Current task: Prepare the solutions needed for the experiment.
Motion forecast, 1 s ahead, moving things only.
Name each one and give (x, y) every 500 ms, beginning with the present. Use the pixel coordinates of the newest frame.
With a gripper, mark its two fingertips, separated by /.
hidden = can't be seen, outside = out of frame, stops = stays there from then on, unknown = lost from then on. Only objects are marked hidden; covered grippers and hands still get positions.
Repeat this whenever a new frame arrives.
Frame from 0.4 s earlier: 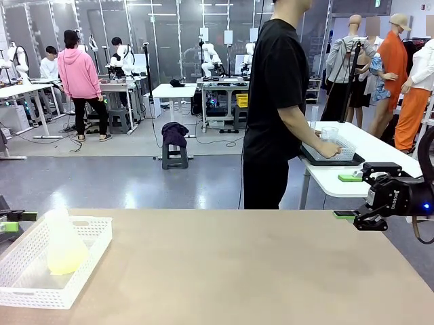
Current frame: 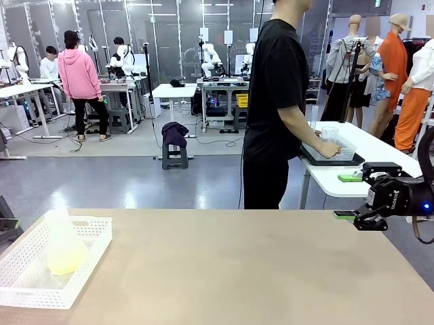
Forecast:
robot's left gripper: outside/(15, 224) outside/(4, 225) outside/(0, 228)

